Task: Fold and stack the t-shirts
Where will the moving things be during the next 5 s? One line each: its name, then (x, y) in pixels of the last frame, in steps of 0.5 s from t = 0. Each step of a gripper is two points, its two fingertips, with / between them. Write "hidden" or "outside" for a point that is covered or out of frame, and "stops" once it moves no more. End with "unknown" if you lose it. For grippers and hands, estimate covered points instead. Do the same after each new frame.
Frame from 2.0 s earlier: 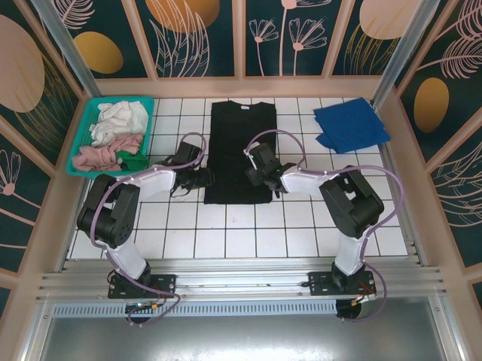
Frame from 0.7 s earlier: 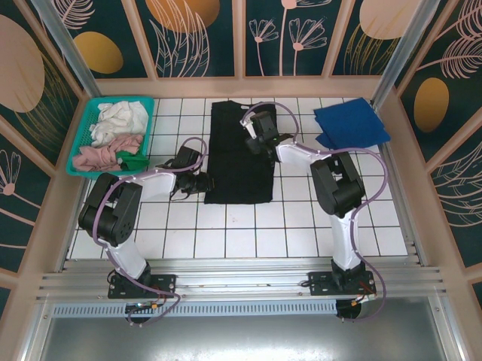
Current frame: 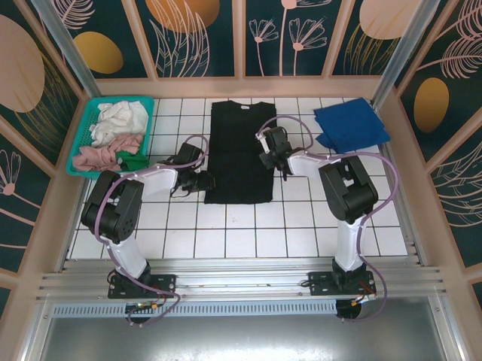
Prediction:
robot's left gripper: (202, 186)/(211, 184) (202, 186)/(210, 185) (209, 182)/(219, 182) (228, 198)/(238, 199) (227, 197)/(237, 198) (227, 197)/(236, 199) stops
robot's right gripper: (266, 155)/(275, 151) (265, 149)/(273, 145) (264, 155)/(268, 152) (269, 152)/(269, 152) (262, 158)/(273, 151) (271, 153)/(274, 152) (275, 135)/(281, 131) (268, 164)/(278, 156) (273, 149)/(276, 147) (274, 142)/(281, 135) (277, 141)/(285, 132)

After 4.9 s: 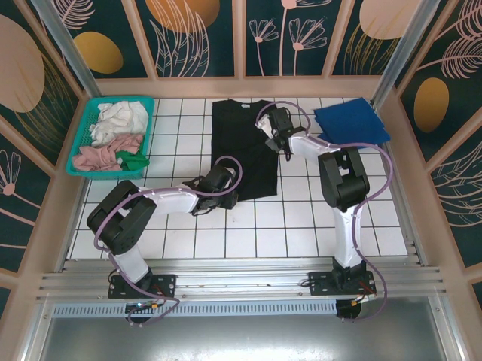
black t-shirt: (244, 150) (244, 150) (243, 152) (241, 154) (241, 154) (241, 154) (243, 157) (245, 161) stops
robot's left gripper: (226, 197)/(232, 198) (226, 197)/(232, 198) (224, 198)/(230, 199) (215, 187)/(227, 188) (204, 186)/(213, 186) (208, 193)/(208, 193) (207, 193)/(208, 193) (209, 202)/(209, 202) (205, 191)/(215, 189) (211, 201)/(221, 200) (203, 199)/(217, 198)
robot's right gripper: (276, 141)/(284, 132) (274, 138)/(283, 132) (281, 140)/(286, 139) (266, 160)/(275, 161) (259, 174)/(270, 175) (258, 189)/(271, 189) (268, 194)/(268, 194) (273, 214)/(280, 214) (275, 169)/(281, 170) (282, 159)/(285, 160) (280, 171)/(292, 175)

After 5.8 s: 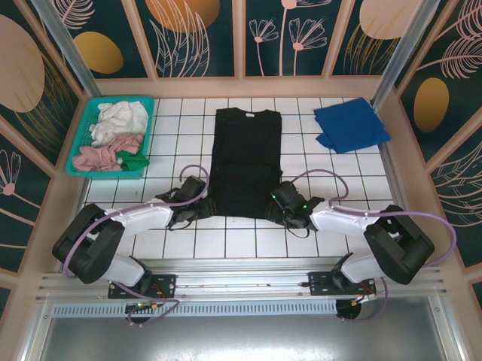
black t-shirt: (246, 163) (246, 163) (245, 161) (243, 155) (241, 153) (241, 150) (242, 148) (244, 149) (249, 162) (259, 167) (269, 173)
robot's left gripper: (200, 210)/(211, 208) (211, 207)/(219, 205) (214, 206)/(214, 206) (215, 179)/(215, 179) (216, 132)/(216, 132) (216, 118)/(220, 116) (209, 129)/(219, 126) (215, 157)/(223, 156) (219, 160)/(230, 158) (214, 154)/(223, 153) (221, 180)/(228, 179)
robot's right gripper: (270, 214)/(282, 218) (259, 206)/(271, 209) (266, 208)/(266, 208) (262, 179)/(262, 179) (267, 145)/(267, 145) (269, 128)/(270, 129) (272, 131)/(281, 135) (266, 125)/(272, 128) (266, 131)/(275, 135) (270, 160)/(280, 164) (262, 158)/(275, 161)

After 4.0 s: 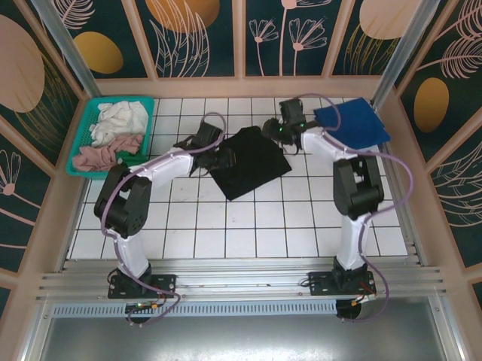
black t-shirt: (249, 162) (259, 167) (269, 173) (279, 179) (279, 179) (287, 178) (297, 176) (315, 163) (347, 147) (375, 140) (368, 128)
robot's left gripper: (219, 161)/(230, 159) (214, 154)/(223, 152) (220, 179)/(227, 178) (237, 179)/(248, 177) (200, 180)/(212, 175) (193, 185)/(206, 180) (193, 185)/(206, 181) (193, 185)/(206, 181) (196, 182)/(209, 179) (201, 177)/(213, 174) (202, 175)/(214, 173)
robot's right gripper: (267, 130)/(275, 134) (270, 160)/(280, 164) (262, 157)/(275, 161) (258, 148)/(271, 150) (243, 179)/(261, 178) (245, 180)/(253, 179) (267, 179)/(268, 179) (295, 156)/(295, 157) (357, 125)/(357, 125) (390, 121)/(390, 121) (385, 103)/(385, 103)

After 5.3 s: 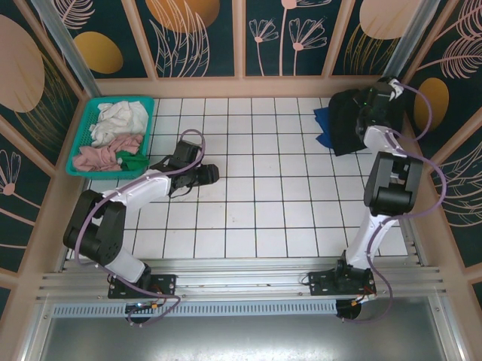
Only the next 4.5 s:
black t-shirt: (364, 120) (360, 114) (355, 118) (354, 119) (349, 121) (344, 124) stops
folded blue t-shirt: (350, 126) (350, 126) (350, 126) (350, 126) (343, 129) (336, 132) stops
robot's left gripper: (203, 176)/(215, 174) (205, 174)/(217, 172) (206, 172)/(218, 171) (203, 164)/(216, 161) (198, 168)/(212, 166) (187, 163)/(212, 159) (150, 149)/(178, 142) (123, 178)/(151, 167) (124, 189)/(152, 182) (126, 165)/(153, 160)
robot's right gripper: (370, 91)/(370, 91) (363, 84)/(364, 85) (350, 77)/(361, 88) (348, 102)/(359, 112) (341, 118)/(349, 128) (330, 123)/(343, 137) (298, 160)/(319, 169) (307, 162)/(334, 167) (338, 172)/(361, 182) (327, 164)/(352, 169)

